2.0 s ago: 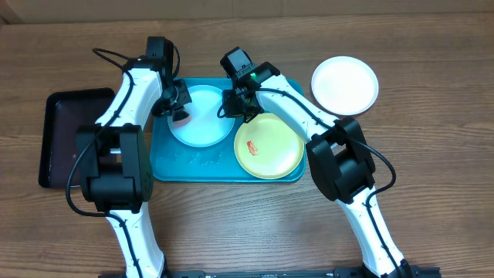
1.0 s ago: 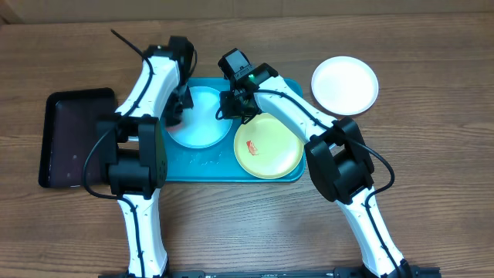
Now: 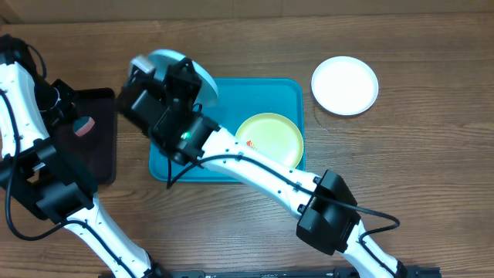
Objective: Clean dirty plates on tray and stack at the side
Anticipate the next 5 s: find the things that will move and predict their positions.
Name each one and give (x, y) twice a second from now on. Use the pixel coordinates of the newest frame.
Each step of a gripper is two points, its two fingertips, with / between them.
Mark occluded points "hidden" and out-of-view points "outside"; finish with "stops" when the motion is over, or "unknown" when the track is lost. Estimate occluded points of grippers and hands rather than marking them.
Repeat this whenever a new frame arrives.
light blue plate: (182, 80) (196, 60) (252, 66) (318, 79) (345, 84) stops
yellow plate: (269, 146) (269, 146) (269, 146) (269, 146) (269, 146) (269, 146) (269, 146) (268, 146) (252, 141) (231, 134) (231, 133)
green and pink sponge: (82, 124) (86, 120) (89, 118) (92, 116) (97, 113) (104, 111) (106, 109) (109, 107) (137, 101) (189, 98) (221, 109)
robot's left gripper: (78, 118)/(78, 118) (82, 116)/(82, 116) (86, 113)/(86, 113) (87, 112)/(87, 112) (94, 109)/(94, 109) (103, 105)/(103, 105) (103, 104)/(103, 104) (103, 103)/(103, 103) (137, 94)/(137, 93) (193, 89)/(193, 89) (223, 104)/(223, 104)
robot's right gripper: (193, 64)/(193, 63) (211, 61)/(211, 61) (342, 64)/(342, 64) (376, 82)/(391, 90) (328, 85)/(350, 89) (279, 117)/(299, 105) (285, 130)/(299, 121) (287, 138)/(297, 132) (276, 126)/(277, 126) (254, 123)/(267, 121) (268, 133)/(269, 133)

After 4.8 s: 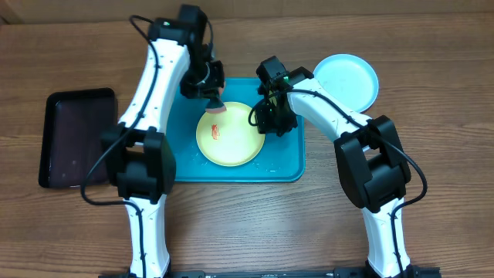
green and pink sponge: (215, 102) (229, 119) (231, 130) (220, 131) (235, 134) (214, 132) (214, 131) (216, 130) (219, 131) (219, 131) (214, 131)
robot's left gripper: (217, 95)/(217, 95) (230, 114)/(230, 114) (235, 124)/(235, 124) (201, 124)/(201, 124) (241, 129)/(241, 129) (202, 124)/(219, 125) (214, 122)/(215, 122) (221, 125)/(227, 124) (217, 123)/(225, 123) (218, 123)/(223, 123) (220, 123)/(220, 123)
robot's right gripper: (262, 132)/(273, 131) (266, 129)/(266, 128) (266, 129)/(266, 129) (262, 128)/(263, 128) stops

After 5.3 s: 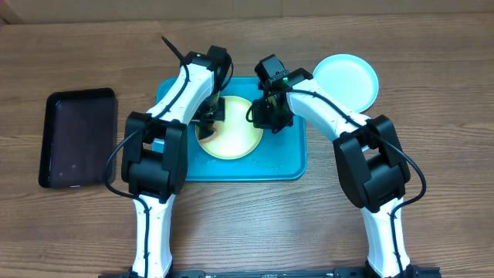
yellow plate: (229, 127) (230, 127) (232, 126) (231, 123) (226, 113) (220, 85) (214, 57) (232, 45) (286, 56) (335, 75) (344, 80)
green and pink sponge: (206, 131) (205, 129) (204, 127) (170, 121) (102, 113) (96, 123) (91, 134) (87, 141) stops
robot's left gripper: (201, 124)/(201, 124) (218, 121)/(218, 121) (242, 129)/(242, 129) (157, 100)/(158, 100) (86, 110)/(86, 110) (74, 137)/(85, 126) (65, 136)/(89, 110) (69, 134)/(93, 106) stops
robot's right gripper: (263, 126)/(263, 126) (264, 125)/(265, 125) (266, 125)/(266, 125) (266, 125)/(266, 125) (256, 110)/(256, 110) (254, 98)/(254, 98) (243, 53)/(243, 53) (240, 62)/(240, 62) (359, 52)/(359, 52) (377, 77)/(384, 83) (362, 80)/(390, 100)

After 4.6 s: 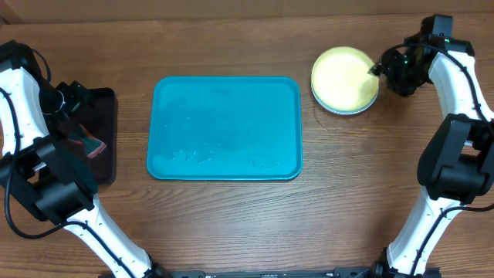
robot's left gripper: (69, 134)/(94, 105) (69, 134)/(94, 105) (69, 134)/(94, 105) (69, 134)/(94, 105) (70, 134)/(94, 105) (70, 134)/(94, 105) (70, 134)/(94, 105) (70, 134)/(94, 105) (70, 134)/(94, 105) (71, 130)/(97, 102) (109, 131)/(153, 123)
robot's right gripper: (368, 73)/(388, 87) (362, 75)/(391, 95) (314, 98)/(350, 110) (328, 77)/(363, 86) (346, 98)/(386, 94) (349, 154)/(386, 147) (358, 156)/(396, 154) stops

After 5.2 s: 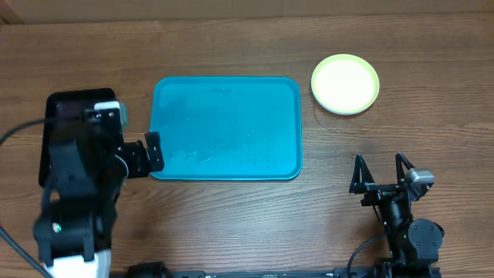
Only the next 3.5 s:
robot's left gripper: (111, 141)/(156, 135) (117, 141)/(161, 139) (124, 157)/(166, 156) (136, 163)/(177, 164) stops

